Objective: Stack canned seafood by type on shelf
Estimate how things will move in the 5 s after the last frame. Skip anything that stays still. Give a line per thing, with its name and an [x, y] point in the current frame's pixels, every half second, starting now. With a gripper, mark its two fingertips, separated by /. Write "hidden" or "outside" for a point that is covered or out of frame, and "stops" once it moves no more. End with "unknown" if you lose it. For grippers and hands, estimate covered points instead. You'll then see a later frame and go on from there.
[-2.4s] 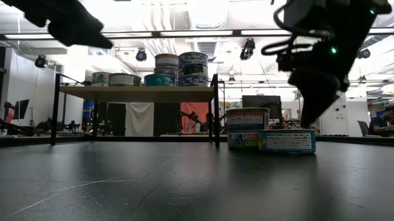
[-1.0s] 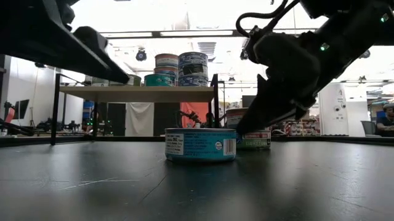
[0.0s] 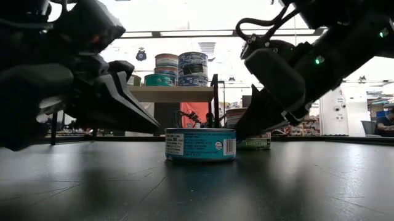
blue yellowfin tuna can: [201, 145] [180, 144] [180, 144] [182, 144] [180, 144] [179, 143] [179, 142] [179, 142] [179, 142] [172, 143] [169, 143]
left gripper: [156, 131]/[159, 126] [159, 114]/[162, 110] [130, 149]/[134, 144] [142, 151]/[146, 145] [133, 154]/[137, 148] [127, 155]/[131, 149] [124, 154]/[128, 149] [145, 128]/[149, 123] [152, 128]/[156, 122] [150, 126]/[154, 121] [144, 119]/[148, 113]
right gripper: [233, 134]/[236, 139] [219, 136]/[223, 142] [222, 133]/[225, 138] [212, 127]/[217, 132] [223, 132]/[228, 137] [222, 141]/[227, 146] [218, 150]/[222, 155] [214, 143]/[218, 147] [212, 143]/[216, 148] [202, 138]/[207, 143] [210, 129]/[215, 135]

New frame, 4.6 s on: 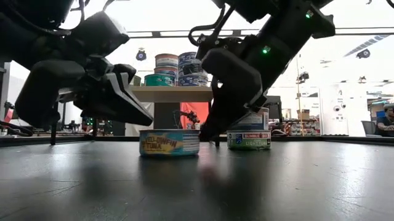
blue yellowfin tuna can: [169, 143] [169, 143] [169, 143] [169, 143] [172, 143] [172, 142] [171, 140] [164, 135] [155, 127] [150, 124] [147, 124]
left gripper: [149, 125]/[153, 120] [142, 117]/[147, 112] [140, 124]/[145, 118] [140, 123]/[144, 118] [148, 129]/[152, 123] [149, 131]/[153, 125] [147, 131]/[152, 126] [144, 135]/[149, 129] [141, 141]/[146, 135] [135, 147]/[140, 140] [128, 151]/[133, 145]
right gripper: [199, 136]/[204, 141] [213, 128]/[218, 133] [211, 126]/[215, 131] [204, 126]/[211, 131] [204, 128]/[215, 134] [195, 119]/[216, 137] [180, 116]/[206, 141] [167, 113]/[187, 131] [156, 106]/[166, 111] [159, 108]/[163, 107] [170, 117]/[171, 116]

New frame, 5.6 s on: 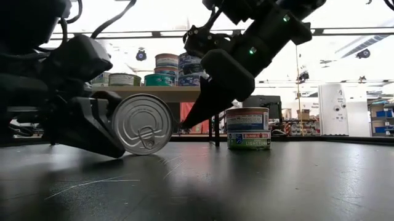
blue yellowfin tuna can: [143, 124] [138, 124] [144, 124] [157, 124] [160, 110] [184, 100] [213, 66] [216, 6] [211, 1] [202, 13] [191, 25]
left gripper: [119, 157]/[125, 150] [119, 158]/[125, 151] [128, 145]/[132, 139] [145, 125]/[144, 118] [142, 99]/[144, 92] [119, 37]/[122, 33] outside outside outside outside [137, 8]/[135, 5]
right gripper: [183, 128]/[180, 125] [157, 113]/[159, 109] [154, 111]/[158, 107] [165, 118]/[169, 113] [169, 106]/[173, 103] [192, 91]/[197, 97] [222, 47]/[230, 77] [225, 0]/[229, 20] [220, 0]/[226, 6] [216, 3]/[214, 27] [209, 9]/[200, 47]

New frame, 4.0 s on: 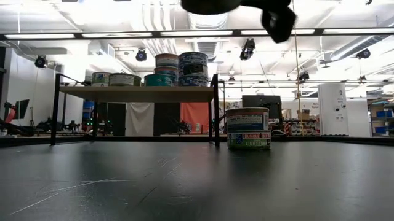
blue yellowfin tuna can: [211, 1] [202, 13] [191, 25] [175, 31] [171, 15] [160, 9] [156, 14] [151, 18] [137, 9] [125, 2] [114, 16]
left gripper: outside outside [137, 8]/[135, 5] [143, 26]/[143, 23] [137, 26]/[136, 18] [141, 27]/[133, 0] [140, 26]/[134, 0] [140, 25]/[136, 0] [130, 14]/[134, 0] outside [105, 15]/[112, 4]
right gripper: [220, 0]/[226, 6] [216, 3]/[214, 27] [209, 9]/[200, 47] [196, 19]/[182, 53] [195, 6]/[178, 36] [185, 0]/[166, 29] [181, 0]/[164, 25] [178, 0]/[162, 21] [178, 0]/[157, 13] [180, 2]/[161, 14] [203, 16]/[203, 30]

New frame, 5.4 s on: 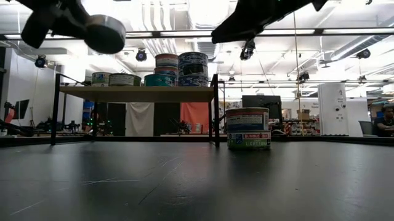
blue yellowfin tuna can: [105, 34] [97, 48] [100, 52] [90, 54] [88, 50] [84, 58] [86, 64] [87, 67] stops
left gripper: [95, 36]/[102, 21] [89, 50]/[95, 35] [88, 52]/[100, 37] [79, 51]/[90, 40] [77, 48]/[87, 37] [75, 58]/[83, 44] [80, 67]/[86, 52] [82, 71]/[87, 56] [83, 73]/[87, 58] stops
right gripper: [212, 34]/[213, 42] [211, 41]/[214, 48] [213, 44]/[215, 50] stops

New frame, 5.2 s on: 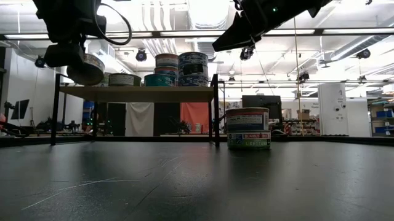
blue yellowfin tuna can: [86, 69] [86, 71] [86, 73] [87, 74] [87, 76] stops
left gripper: [83, 74]/[87, 59] [84, 76]/[87, 61] [85, 78]/[87, 64] [87, 80]/[88, 66] [88, 81]/[88, 68] [88, 82]/[88, 71] [93, 73]/[93, 66] [97, 52]/[98, 49] [91, 44]/[93, 42] [88, 57]/[91, 56] [85, 70]/[88, 69]

